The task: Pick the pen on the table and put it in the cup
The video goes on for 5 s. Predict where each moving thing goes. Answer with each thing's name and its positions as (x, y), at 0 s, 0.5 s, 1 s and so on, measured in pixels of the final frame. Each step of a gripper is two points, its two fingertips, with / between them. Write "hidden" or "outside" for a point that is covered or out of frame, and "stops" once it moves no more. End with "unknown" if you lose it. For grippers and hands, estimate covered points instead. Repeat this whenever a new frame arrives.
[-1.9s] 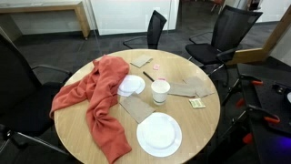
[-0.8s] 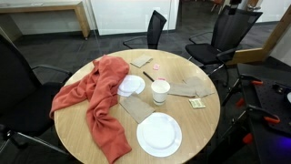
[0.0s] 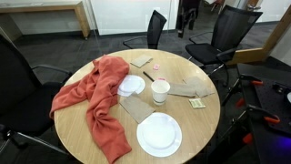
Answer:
gripper: (190, 30)/(181, 37) (170, 43)/(159, 49) (165, 52)/(154, 57) (164, 53)/(153, 59) (162, 57)/(151, 62) (156, 63)/(145, 68) (153, 67)/(142, 72) (152, 70)/(141, 74) (149, 72)/(143, 74) (146, 72)/(145, 73) (142, 70)/(141, 70)

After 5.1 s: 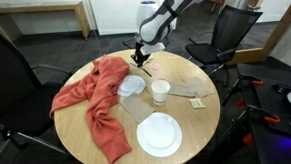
black pen: (145, 72) (147, 60) (150, 53) (152, 48) (154, 43) (152, 42) (149, 42) (147, 43) (146, 46) (145, 50) (145, 53)
gripper: (141, 66)/(139, 67) (139, 56)/(138, 57) (142, 49)/(141, 50) (145, 42)/(144, 43) (145, 43)/(144, 45) (144, 44)/(143, 45) (136, 42)/(136, 44) (135, 43)/(135, 45) (138, 47)/(140, 48) (136, 50)/(138, 51) (135, 51)/(138, 52)

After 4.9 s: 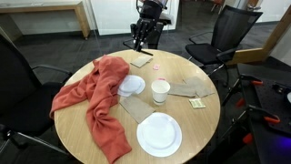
black pen: (145, 52) (147, 54) (148, 56) (149, 58) (150, 60) (153, 64) (159, 68) (164, 74) (164, 76) (164, 78) (165, 80)
gripper: (135, 51)/(138, 52) (138, 50)/(141, 51) (143, 48)/(146, 49) (143, 50)/(147, 51) (145, 53)/(149, 54) (149, 53)/(152, 55) (157, 62)/(161, 63) (161, 68)/(165, 68) (161, 70)/(164, 71) (161, 71)/(164, 72) (161, 74)/(164, 75)

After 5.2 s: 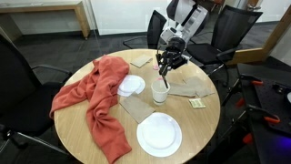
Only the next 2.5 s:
black pen: (165, 81) (163, 85) (161, 88) (159, 92) stops
gripper: (161, 74)/(164, 75) (158, 78)/(161, 79) (156, 83)/(158, 84) (152, 83)/(160, 86) (147, 76)/(163, 82) (145, 65)/(163, 72)

